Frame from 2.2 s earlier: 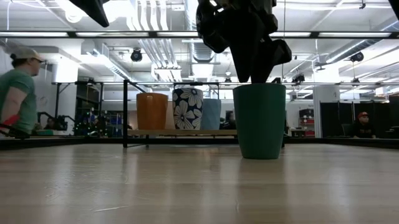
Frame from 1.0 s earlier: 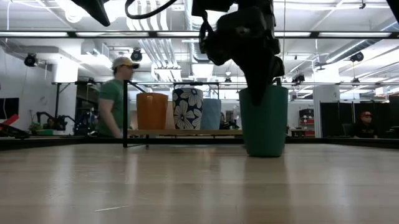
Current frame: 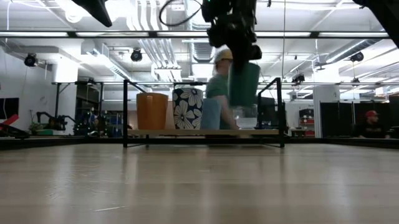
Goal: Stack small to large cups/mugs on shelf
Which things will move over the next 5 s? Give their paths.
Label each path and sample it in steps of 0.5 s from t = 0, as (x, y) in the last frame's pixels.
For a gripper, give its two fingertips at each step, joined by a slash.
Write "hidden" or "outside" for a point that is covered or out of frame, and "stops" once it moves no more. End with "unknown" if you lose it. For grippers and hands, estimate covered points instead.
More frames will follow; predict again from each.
dark green cup: (244, 85) (240, 97) (238, 105) (236, 106) (236, 106) (236, 108) stops
robot's left gripper: (110, 26)/(110, 26) (109, 30)/(109, 30) (109, 37)/(109, 37) (111, 35)/(111, 35) (111, 36)/(111, 36) (111, 36)/(111, 36) (111, 36)/(111, 36) (118, 16)/(118, 16) outside outside (66, 1)/(66, 1)
robot's right gripper: (238, 72)/(238, 72) (239, 94)/(239, 94) (234, 97)/(234, 97) (233, 98)/(233, 98) (233, 98)/(233, 98) (233, 98)/(233, 98) (229, 97)/(232, 98) (210, 54)/(215, 58) outside outside (272, 25)/(273, 33)

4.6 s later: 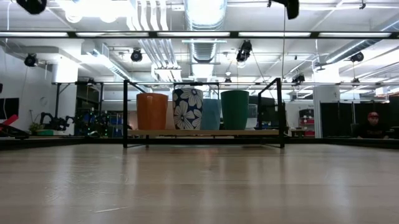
robot's left gripper: outside (66, 7)/(66, 7) (69, 21)/(69, 21) (91, 20)/(91, 20) (67, 41)/(67, 41) (64, 12)/(64, 12) outside outside outside outside outside
robot's right gripper: outside (275, 35)/(276, 42) (280, 45)/(278, 51) (299, 26)/(293, 33) (303, 22)/(297, 29) outside outside outside outside stops

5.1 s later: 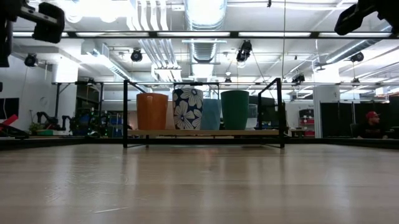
robot's left gripper: outside outside (70, 14)/(70, 14) (94, 63)/(94, 63) (93, 67)/(93, 67) (87, 59)/(87, 59) (84, 54)/(84, 54) (87, 44)/(87, 44) (87, 44)/(87, 44) (87, 45)/(87, 45) (87, 56)/(87, 56)
robot's right gripper: outside outside outside outside outside outside (320, 2)/(317, 9) (313, 31)/(309, 36) (312, 33)/(309, 38) (312, 33)/(309, 39) (312, 44)/(309, 49)

